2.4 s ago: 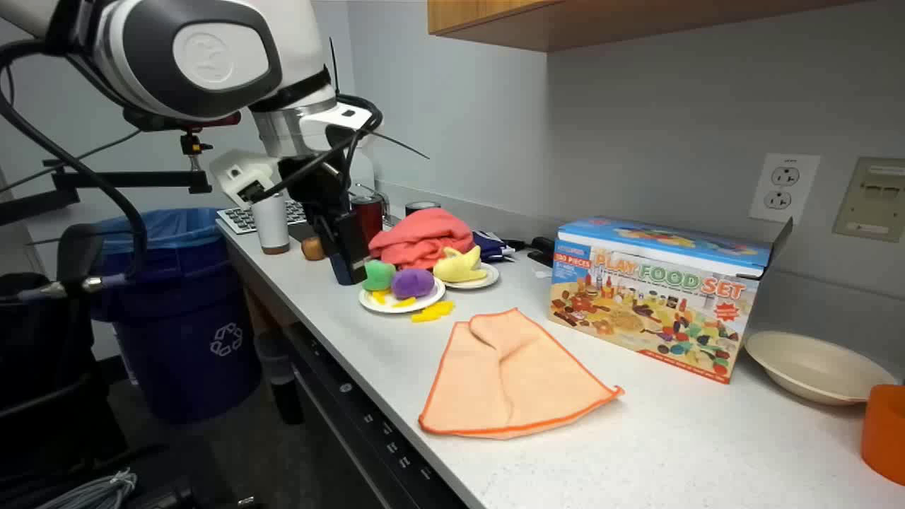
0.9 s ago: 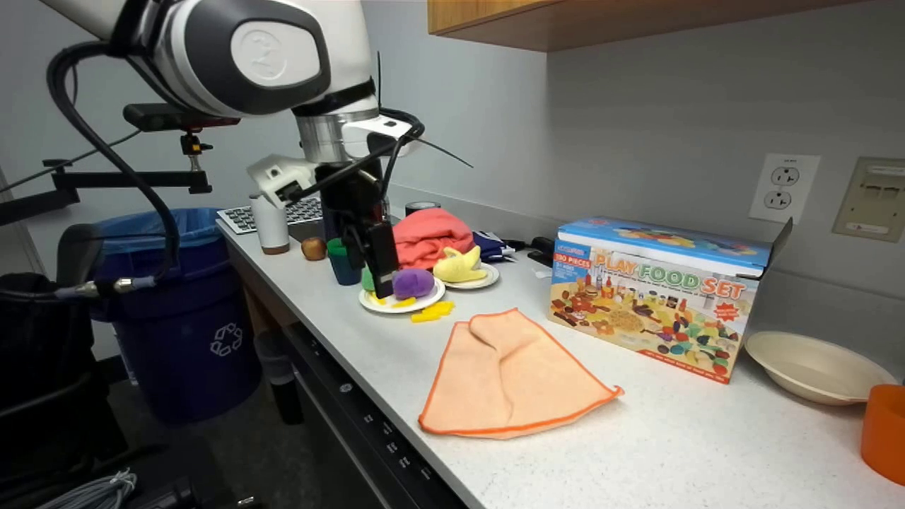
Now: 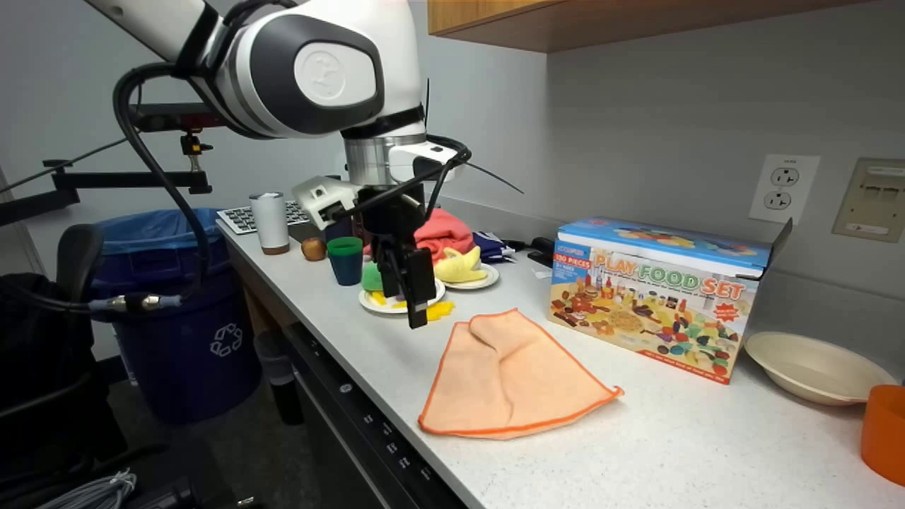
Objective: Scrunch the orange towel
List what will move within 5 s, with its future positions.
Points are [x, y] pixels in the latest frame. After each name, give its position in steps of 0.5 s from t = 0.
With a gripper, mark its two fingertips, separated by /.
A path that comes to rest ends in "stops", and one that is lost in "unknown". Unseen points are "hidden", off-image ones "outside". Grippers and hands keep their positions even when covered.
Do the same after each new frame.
orange towel: [511, 379] [511, 379] [511, 381] [513, 385] [515, 394] [518, 392] [520, 364] [516, 331] [522, 310] [510, 289] [509, 293]
gripper: [418, 324]/[393, 297] [433, 385]/[419, 344] [432, 434]/[435, 381] [429, 465]/[439, 416] [433, 463]/[438, 444] [446, 449]/[446, 445] [479, 339]/[478, 338] [507, 276]/[505, 276] [527, 223]/[526, 223] [510, 189]/[509, 188] [505, 196]/[504, 195]

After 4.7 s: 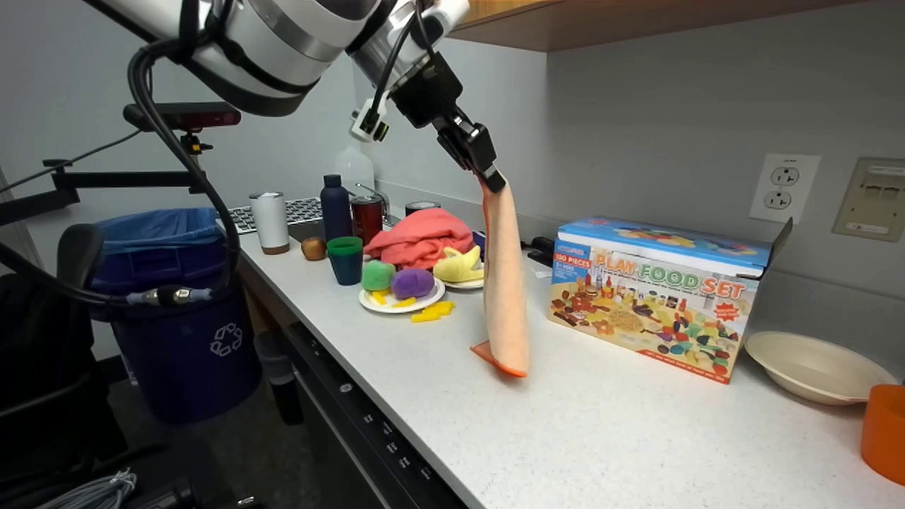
orange towel: [503, 281] [512, 299] [501, 289] [480, 263] [462, 251] [445, 250] [427, 249] [449, 306] [466, 322] [481, 333] [480, 345]
gripper: [500, 186]/[498, 186] [511, 208]/[510, 208] [502, 203]/[500, 202] [475, 166]/[473, 166] [456, 141]/[454, 141] [428, 120]/[426, 121] [415, 130]/[413, 131] [440, 209]/[438, 209] [476, 265]/[474, 265] [510, 261]/[509, 261] [498, 284]/[496, 284]

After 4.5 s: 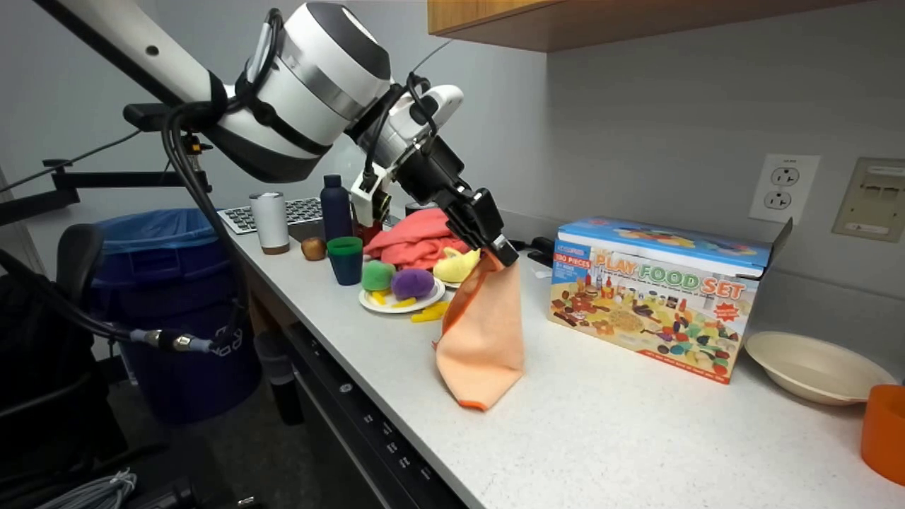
orange towel: [482, 334] [479, 346] [477, 358] [475, 358] [478, 368] [492, 364] [482, 352] [476, 348] stops
gripper: [512, 259]/[511, 260] [494, 288]/[492, 289] [452, 324]/[451, 323] [438, 321]/[438, 320] [493, 380]/[492, 378] [514, 389]/[513, 387] [482, 376]/[477, 357] [474, 318]/[462, 299] [463, 278]/[449, 260] [450, 246]/[430, 229] [432, 220]/[400, 211]

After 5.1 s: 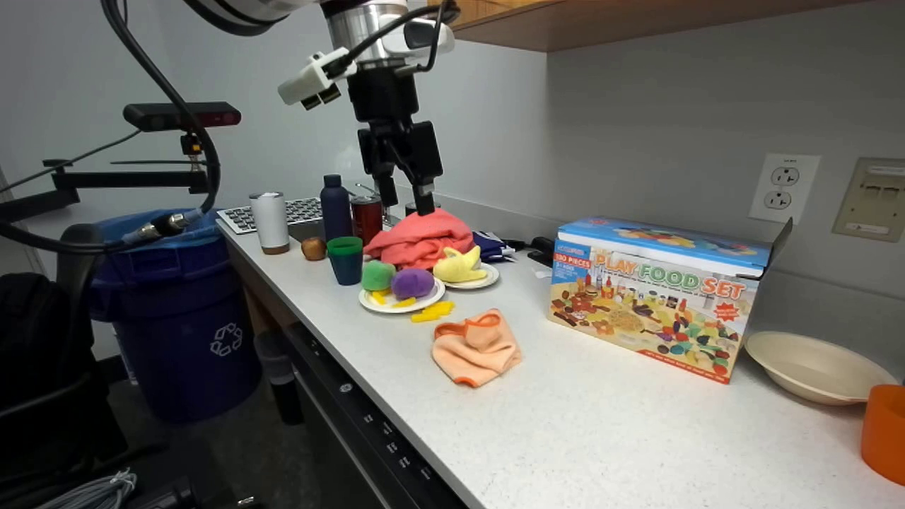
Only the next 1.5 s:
gripper: [427, 212]/[394, 205] [420, 193]/[383, 190] stops

